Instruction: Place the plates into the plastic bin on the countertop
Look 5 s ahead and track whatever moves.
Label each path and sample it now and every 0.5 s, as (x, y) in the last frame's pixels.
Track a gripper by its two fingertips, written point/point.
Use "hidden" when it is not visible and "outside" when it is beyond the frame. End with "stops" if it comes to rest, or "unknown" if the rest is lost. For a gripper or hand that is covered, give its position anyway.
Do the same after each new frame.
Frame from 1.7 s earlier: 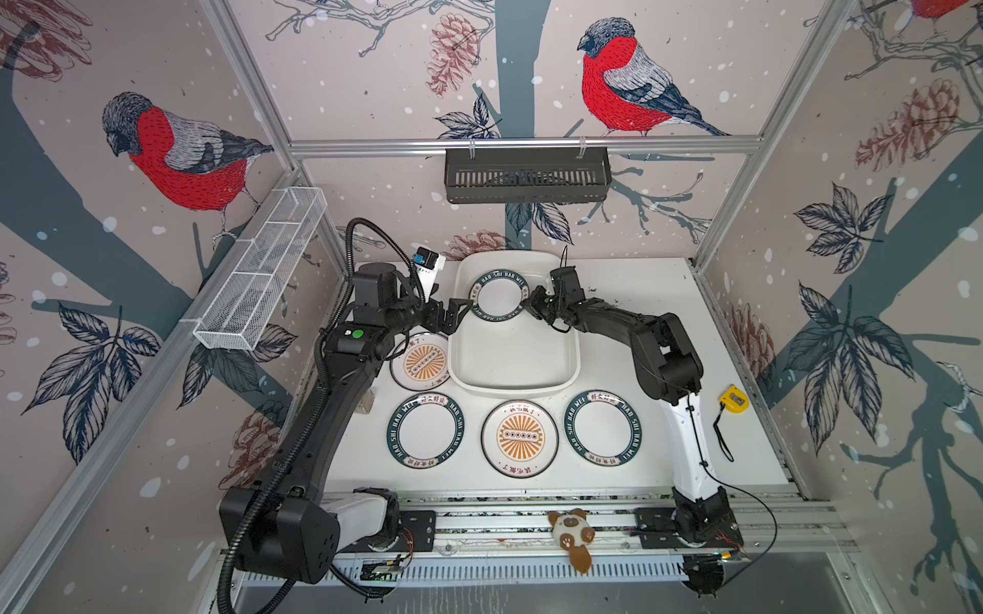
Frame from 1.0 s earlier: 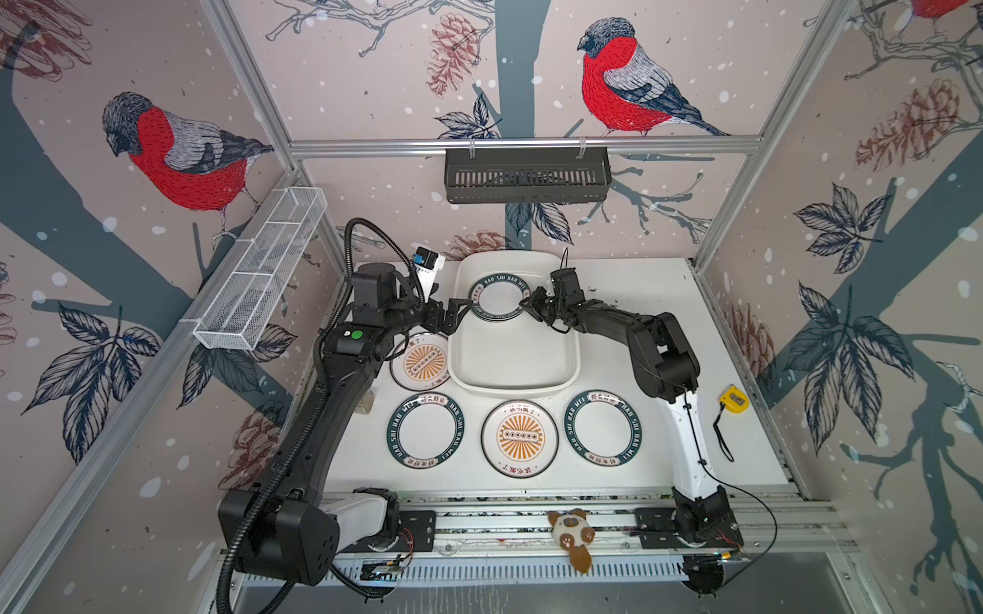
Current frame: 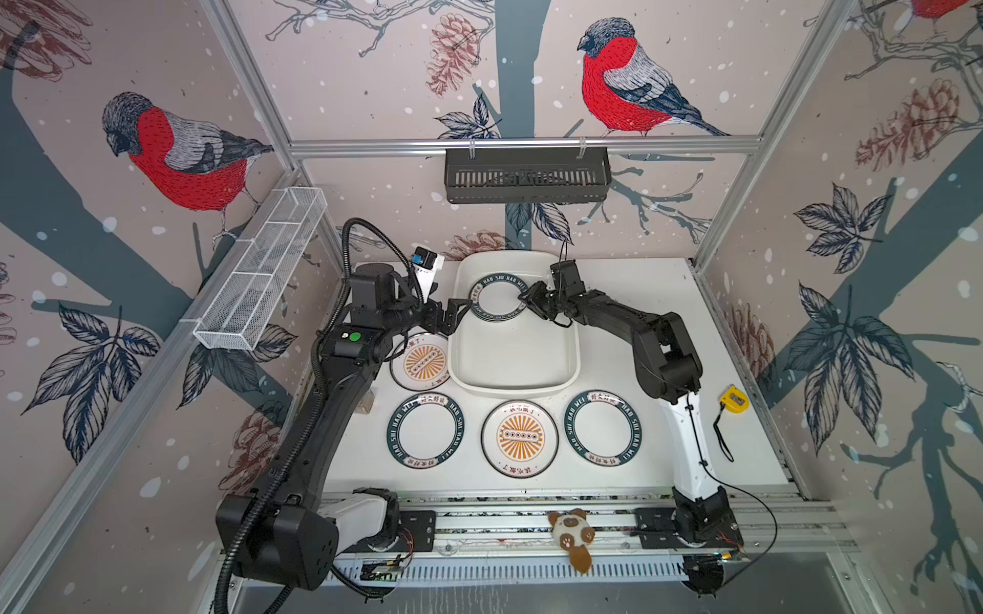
green-rimmed white plate: (602, 428) (602, 428) (602, 428) (602, 428) (602, 428) (602, 428) (600, 426) (598, 425) (599, 421) (602, 415) (608, 403)
robot's right gripper: (518, 296)/(527, 304) (520, 290)/(529, 297) (572, 309)/(583, 316) (635, 361)/(648, 372) (638, 399)/(653, 413) (634, 426)/(647, 441) (626, 435)/(636, 446) (626, 436)/(632, 444) (627, 437)/(631, 441) (631, 433)/(633, 435) (637, 422)/(638, 423)

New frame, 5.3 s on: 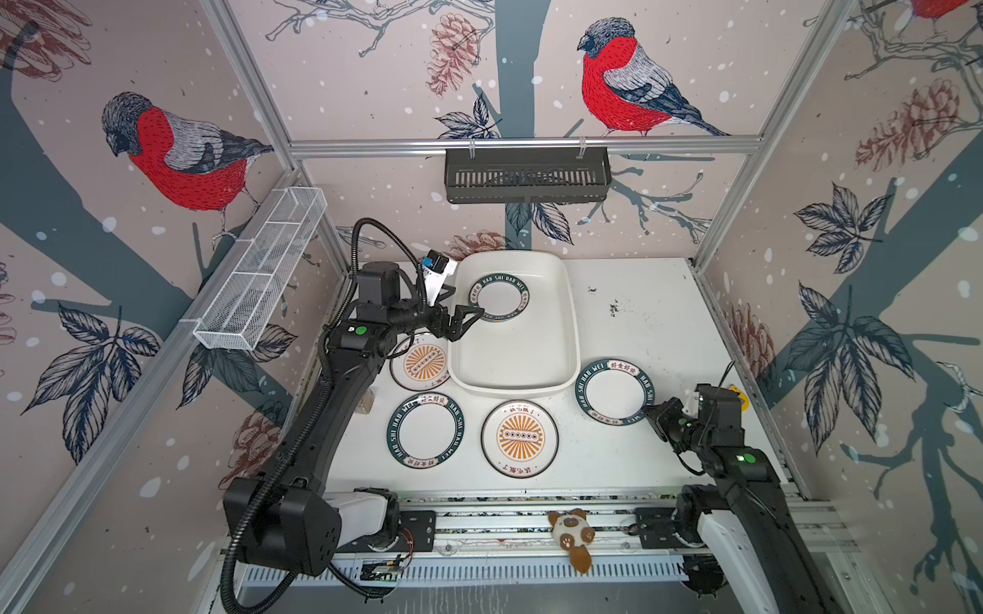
green-rimmed white plate: (614, 391) (624, 373) (614, 338) (593, 303) (546, 310) (511, 326) (504, 338) (499, 345) stops
robot's left gripper: (456, 290)/(483, 311) (456, 288)/(483, 309) (452, 282)/(481, 303) (437, 278)/(471, 295) (431, 277)/(466, 292) (438, 278)/(471, 294) stops
robot's right gripper: (643, 409)/(644, 411) (652, 391)/(653, 393) (665, 354)/(666, 355) (633, 313)/(634, 314) (563, 306)/(564, 307) (533, 326)/(534, 326) (527, 336)/(528, 337) stops

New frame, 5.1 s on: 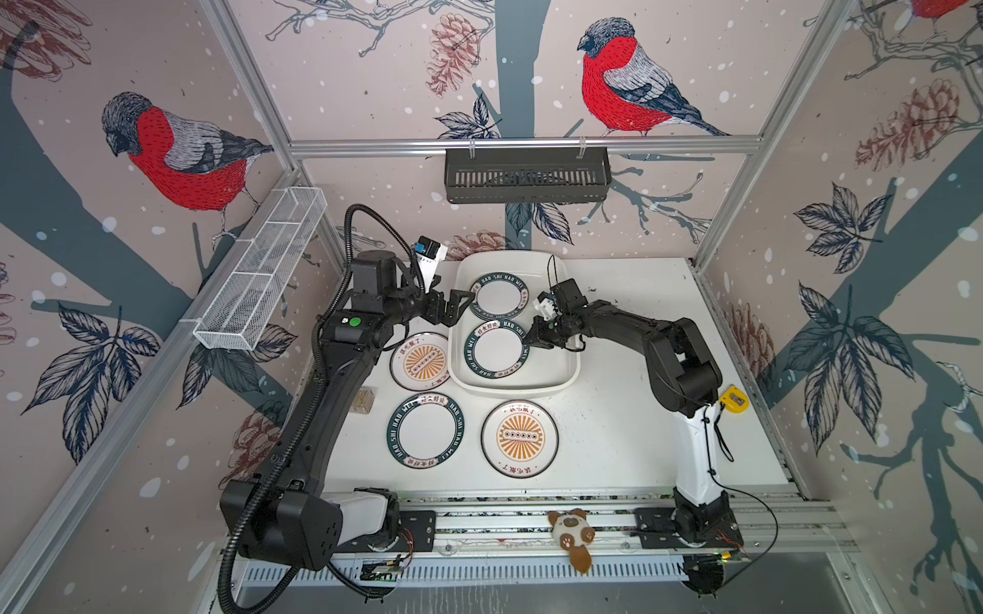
robot's right gripper: (523, 342)/(525, 342) (524, 344)/(528, 345) (526, 339)/(531, 341) (520, 331)/(526, 332) (522, 338)/(526, 338) (523, 340)/(529, 341) (531, 318)/(539, 318) (574, 338)/(586, 341) (596, 360)/(609, 365) (589, 378)/(602, 382) (583, 399)/(595, 403)

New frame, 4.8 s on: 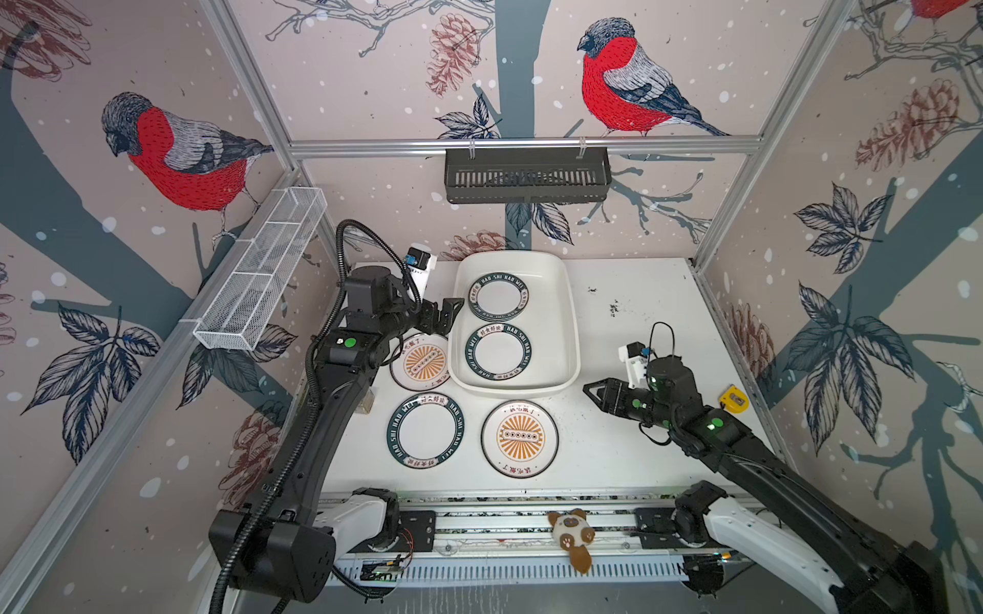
robot's left gripper: (427, 285)/(463, 301) (429, 289)/(463, 302) (437, 294)/(469, 308) (440, 297)/(471, 311) stops
robot's right gripper: (584, 388)/(597, 391) (578, 409)/(590, 412) (563, 431)/(575, 433) (558, 440)/(569, 441) (554, 442)/(565, 444) (550, 441)/(559, 443) stops

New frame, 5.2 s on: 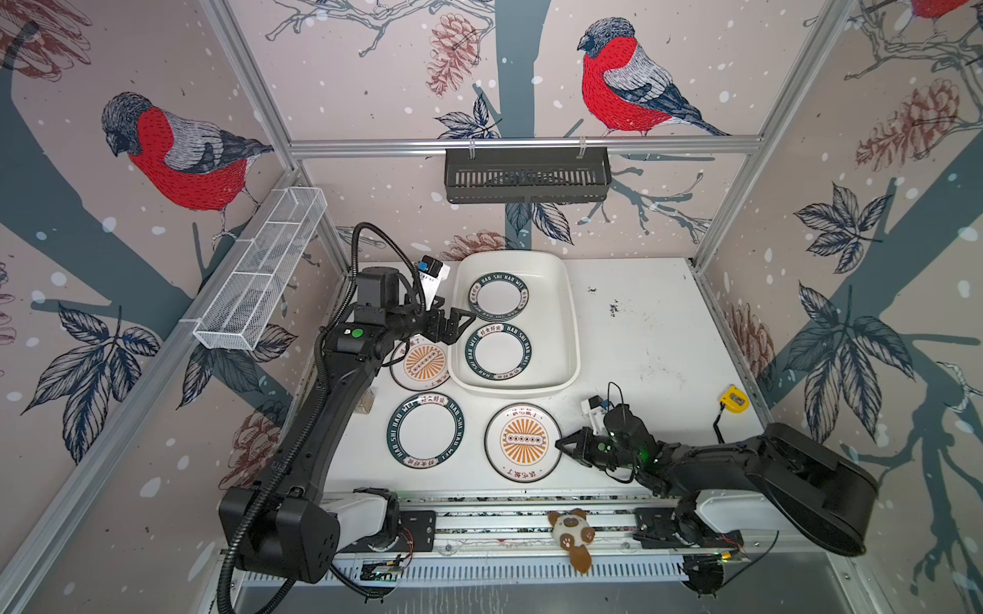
orange sunburst plate: (522, 442) (523, 443) (521, 446) (517, 450) (509, 456) (496, 436) (497, 372) (507, 334) (514, 334) (510, 338) (503, 344)
robot's left gripper: (445, 301)/(474, 316) (445, 300)/(474, 315) (444, 300)/(474, 315) (444, 299)/(474, 314) (434, 295)/(464, 307) (419, 291)/(451, 302) (415, 290)/(448, 301) (417, 291)/(449, 302) (421, 295)/(452, 308) stops
robot's right gripper: (557, 445)/(558, 445) (559, 443)/(560, 444) (556, 444)/(557, 445) (553, 446)/(554, 446) (545, 448)/(546, 448) (529, 430)/(530, 430) (530, 354)/(530, 354) (538, 324)/(539, 325) (543, 327)/(544, 327) (538, 331)/(539, 331) (529, 337)/(530, 337)

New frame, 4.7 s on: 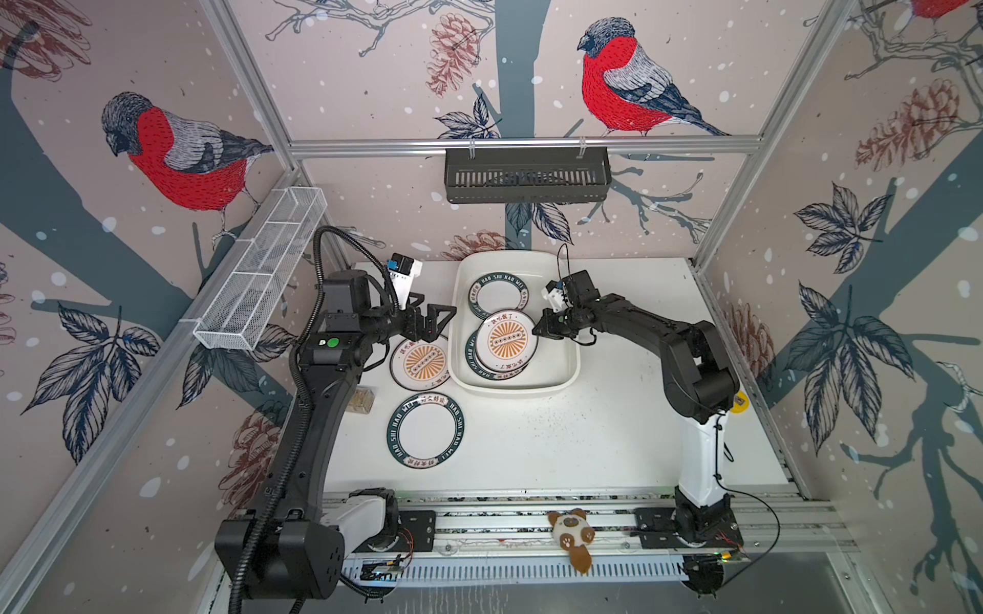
orange sunburst plate: (505, 341) (501, 347) (499, 348) (498, 353) stops
robot's left gripper: (424, 297)/(454, 310) (426, 297)/(456, 310) (426, 297)/(456, 310) (426, 296)/(456, 310) (425, 296)/(455, 310) (425, 296)/(455, 310) (405, 306)/(440, 307) (382, 311)/(421, 306) (381, 328)/(418, 322) (380, 339)/(415, 339) (381, 340)/(414, 343)
robot's right gripper: (533, 332)/(534, 332) (527, 339)/(528, 339) (526, 340)/(527, 340) (525, 346)/(526, 346) (525, 350)/(529, 350) (526, 347)/(531, 348) (536, 326)/(542, 327) (553, 331)/(561, 332) (558, 334)/(566, 335) stops

